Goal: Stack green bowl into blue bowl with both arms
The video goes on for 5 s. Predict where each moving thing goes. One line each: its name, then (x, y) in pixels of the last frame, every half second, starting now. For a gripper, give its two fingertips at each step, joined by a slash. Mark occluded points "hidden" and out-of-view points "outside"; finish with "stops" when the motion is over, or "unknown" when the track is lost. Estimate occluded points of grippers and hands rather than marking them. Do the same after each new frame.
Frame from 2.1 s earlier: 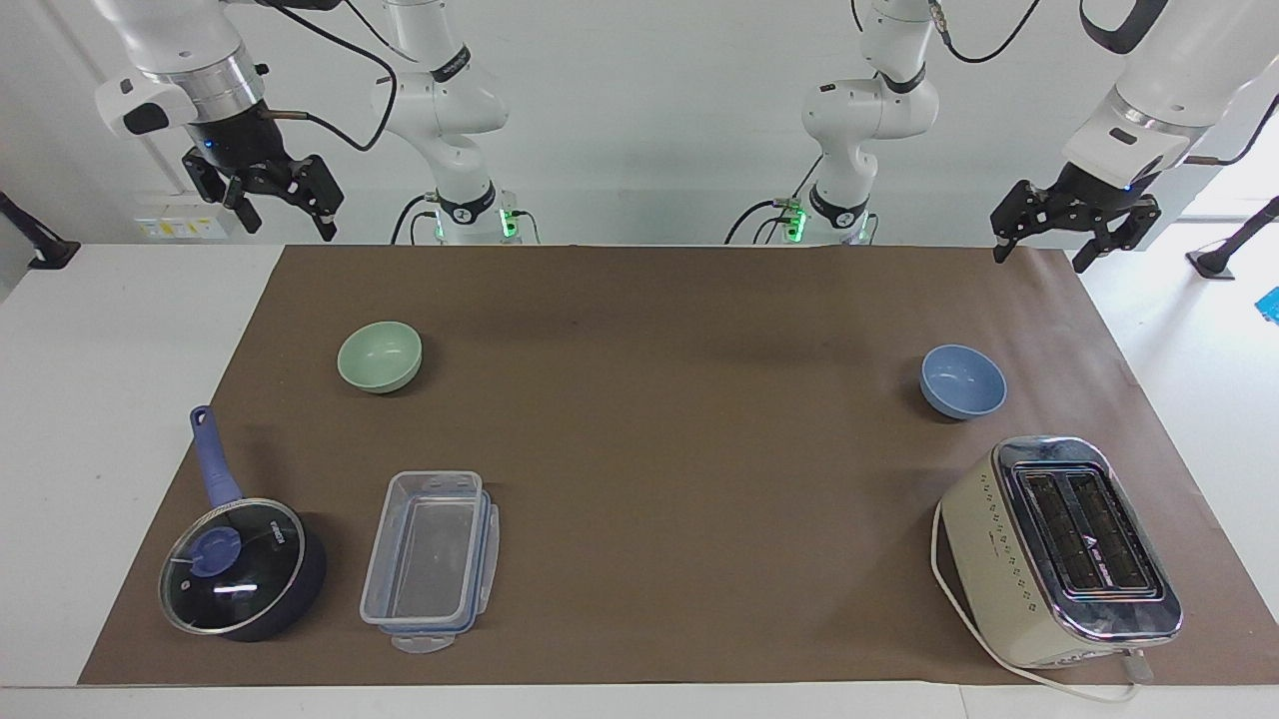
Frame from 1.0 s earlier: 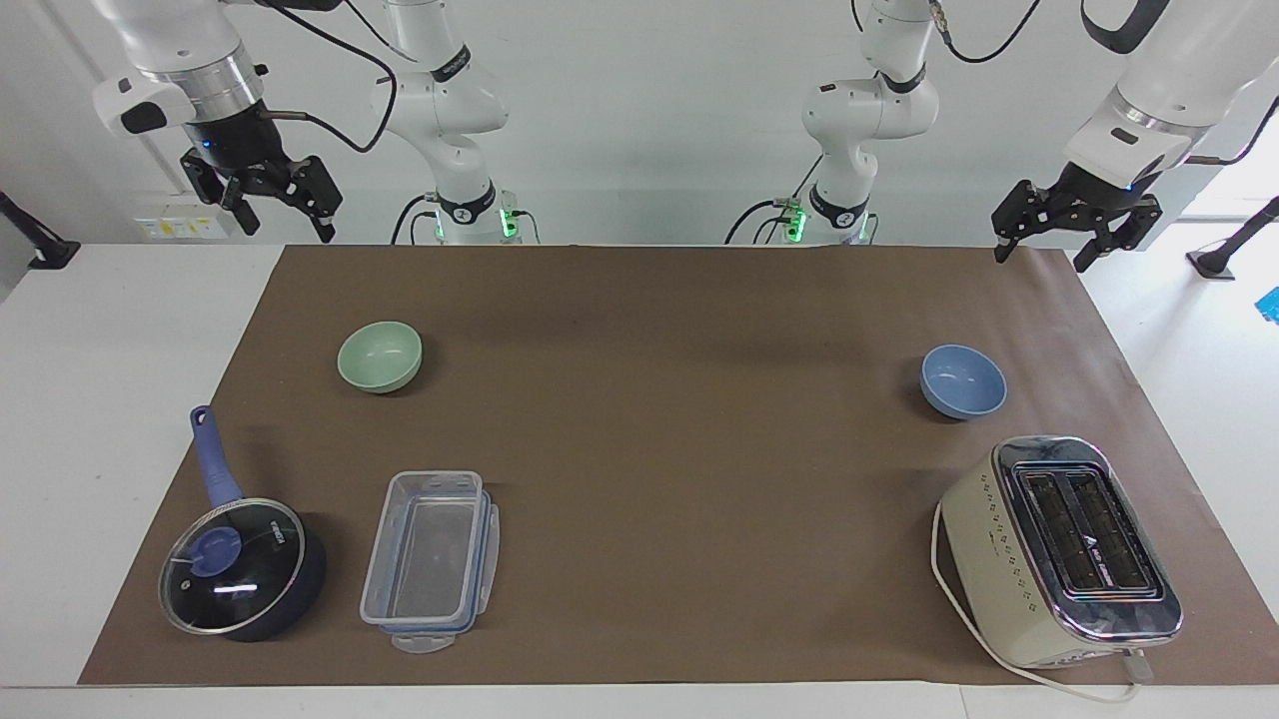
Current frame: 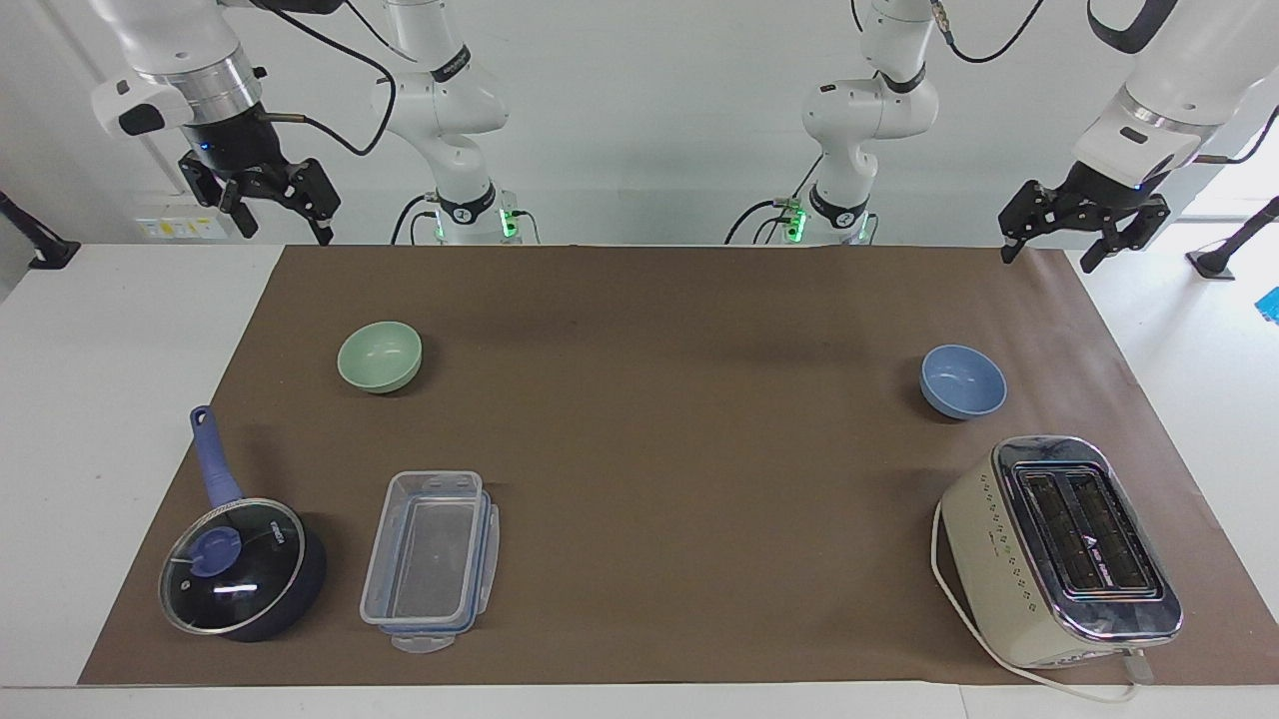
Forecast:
blue bowl: (963, 382) (963, 382) (963, 382) (963, 382) (963, 382) (963, 382) (957, 375) (938, 352) (864, 341) (747, 352) (678, 357)
robot's left gripper: (1012, 258)/(1086, 266) (1015, 259)/(1090, 266) (1032, 271)/(1104, 278) (1032, 322)/(1095, 330) (986, 362)/(1042, 369) (979, 381)/(1025, 387) (991, 384)/(994, 385) (986, 362)/(989, 362) (914, 347)/(917, 348) (785, 361)/(788, 361) (713, 365)/(716, 365)
robot's right gripper: (254, 233)/(324, 240) (253, 232)/(323, 240) (253, 232)/(323, 240) (253, 232)/(323, 240) (253, 233)/(323, 241) (254, 233)/(324, 241) (254, 234)/(324, 241) (256, 235)/(325, 243) (251, 262)/(319, 267) (277, 330)/(341, 326) (308, 359)/(366, 352)

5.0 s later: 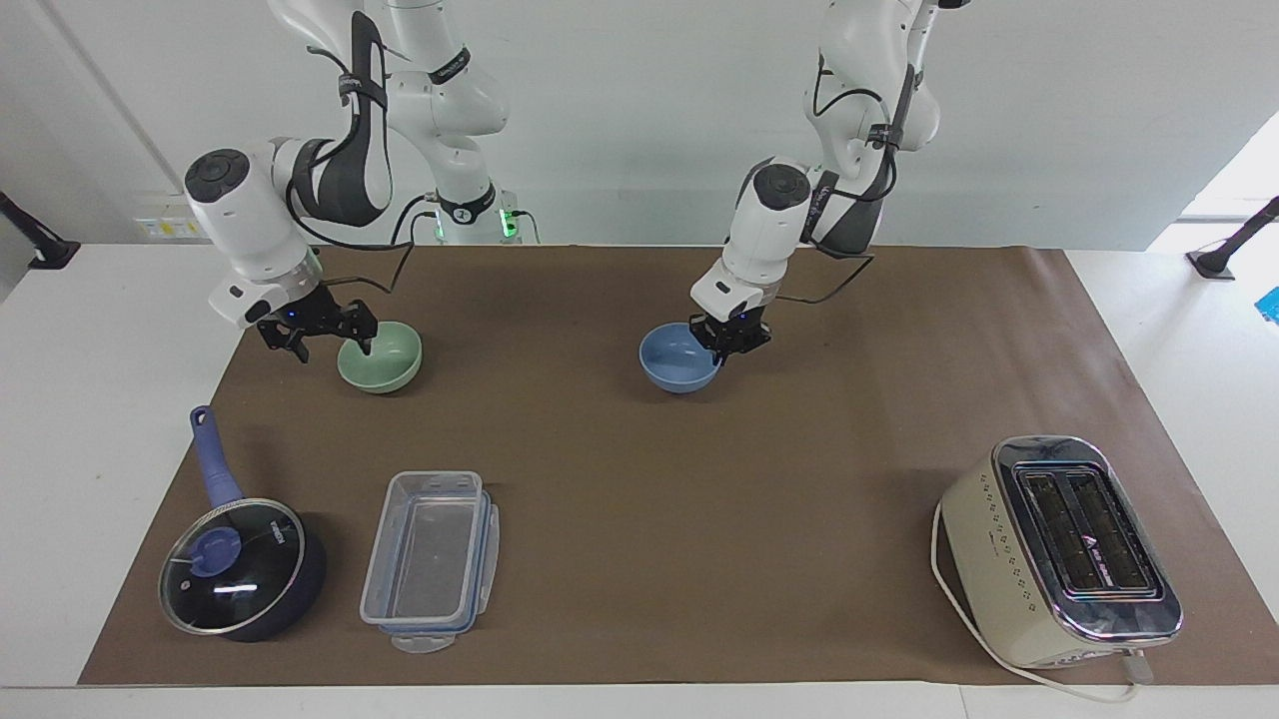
green bowl: (380, 357) (380, 357) (380, 358) (380, 365) (374, 343) (441, 333) (568, 329) (645, 337) (655, 341) (659, 353) (659, 355)
robot's left gripper: (715, 365)/(718, 365) (696, 363)/(698, 363) (688, 372)/(699, 373) (752, 356)/(809, 364) (898, 294)/(969, 303) (955, 283)/(1029, 290) (961, 262)/(1036, 268) stops
robot's right gripper: (307, 359)/(365, 352) (311, 368)/(365, 361) (328, 370)/(363, 365) (339, 373)/(342, 373) (331, 355)/(334, 354) (390, 346)/(393, 345) (527, 336)/(530, 335) (608, 346)/(611, 346) (616, 346)/(619, 346) (619, 359)/(622, 359) (618, 361)/(621, 361)

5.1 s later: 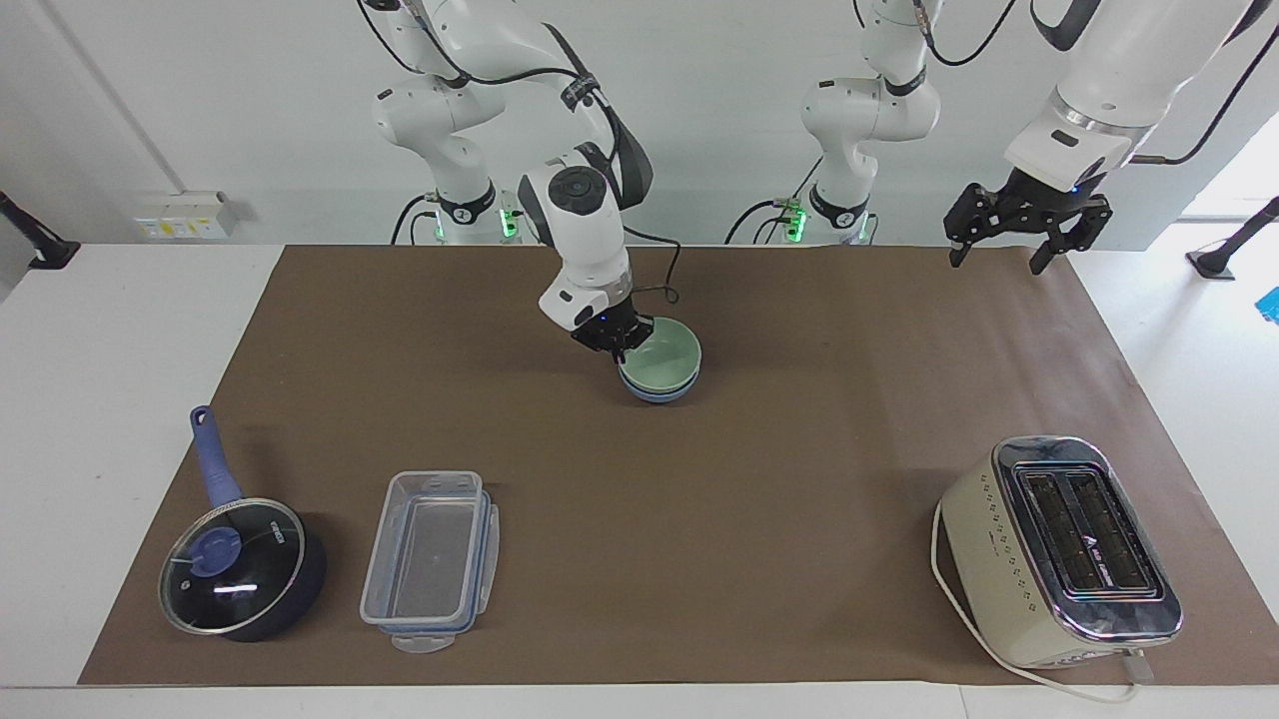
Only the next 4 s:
robot's right gripper: (619, 361)/(621, 360) (621, 359)/(624, 358) (619, 359)/(625, 359) (606, 364)/(637, 362) (528, 366)/(587, 367) (420, 326)/(486, 330) (359, 268)/(428, 276) (301, 215)/(369, 226) (296, 230)/(367, 236)

